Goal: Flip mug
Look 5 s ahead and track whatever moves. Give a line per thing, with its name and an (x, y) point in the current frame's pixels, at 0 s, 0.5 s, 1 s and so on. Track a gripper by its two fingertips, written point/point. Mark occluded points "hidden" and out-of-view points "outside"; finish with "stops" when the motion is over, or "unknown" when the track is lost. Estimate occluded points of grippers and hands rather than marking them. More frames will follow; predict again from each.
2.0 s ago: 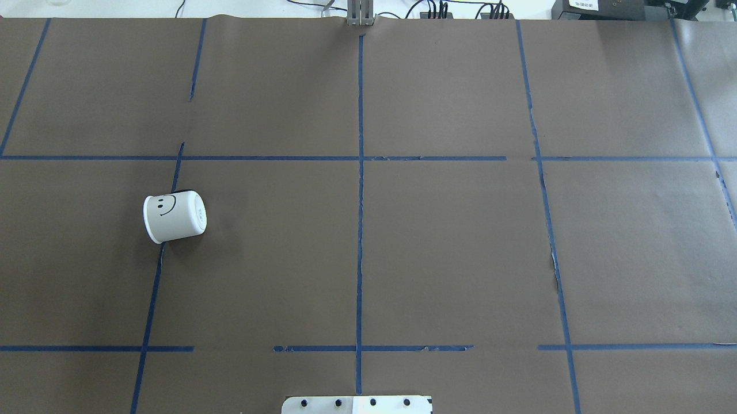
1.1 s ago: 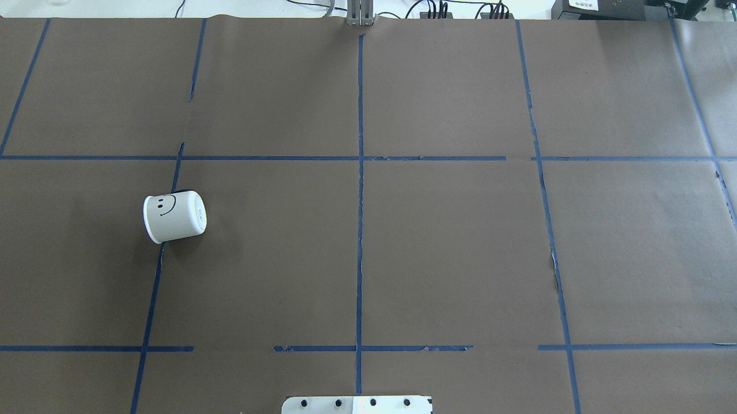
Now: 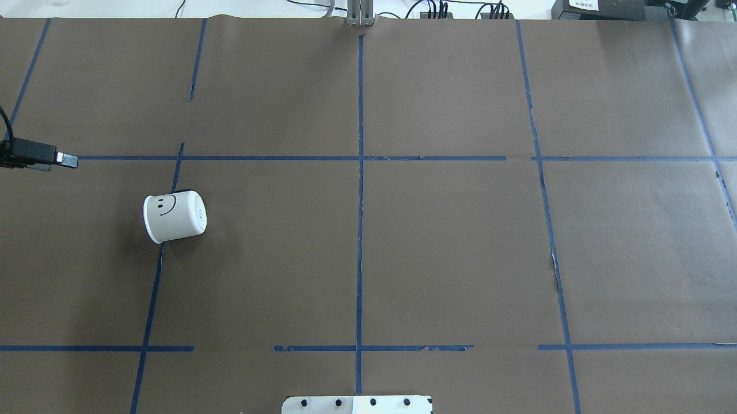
white smiley mug: (175, 216) (175, 216) (175, 216) (175, 216) (175, 216) (175, 216) (181, 221) (192, 232) (224, 216) (273, 190) (313, 170)
robot's left gripper: (43, 163)/(70, 162) (66, 201)/(84, 186) (111, 215)/(123, 194) (132, 217)/(139, 194) (149, 219)/(156, 196) (162, 220)/(169, 199) (174, 210)/(175, 208) (189, 218)/(190, 216) (229, 201)/(230, 200) (299, 171)/(302, 170) (344, 157)/(347, 156)

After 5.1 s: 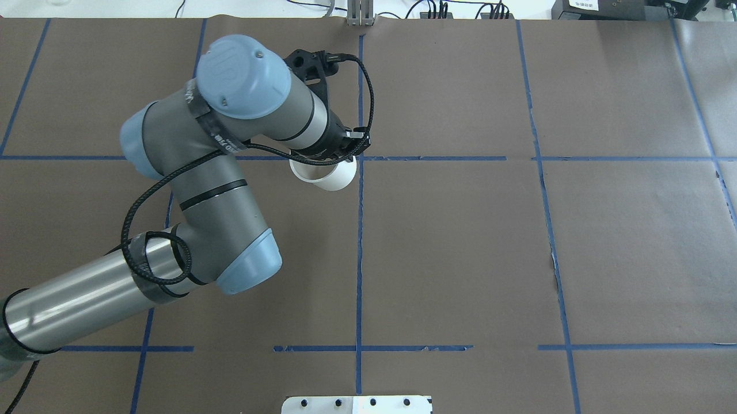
white smiley mug: (324, 164) (345, 172) (350, 182) (353, 192) (357, 206) (362, 215) stops
robot's left gripper: (350, 158)/(353, 158) (365, 173)/(368, 173) (366, 192)/(369, 192) (366, 202)/(369, 203) (373, 216)/(376, 217) (368, 226)/(391, 235) (360, 211)/(403, 226) (330, 150)/(378, 164) (237, 90)/(285, 107) (130, 79)/(173, 97) outside/(38, 116)

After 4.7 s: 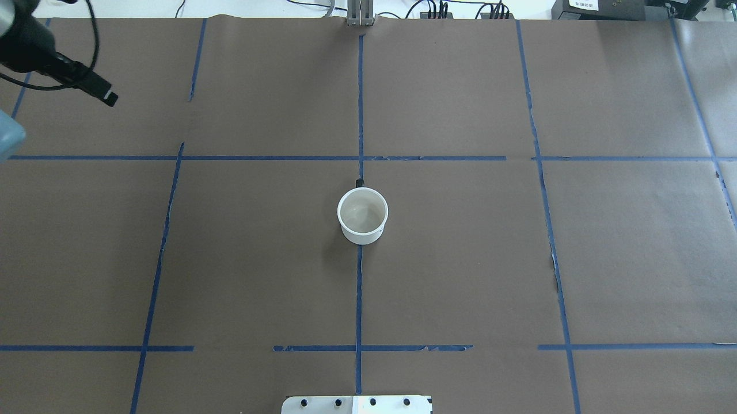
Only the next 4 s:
robot's left gripper: (71, 83)/(113, 101) outside outside outside outside outside stops

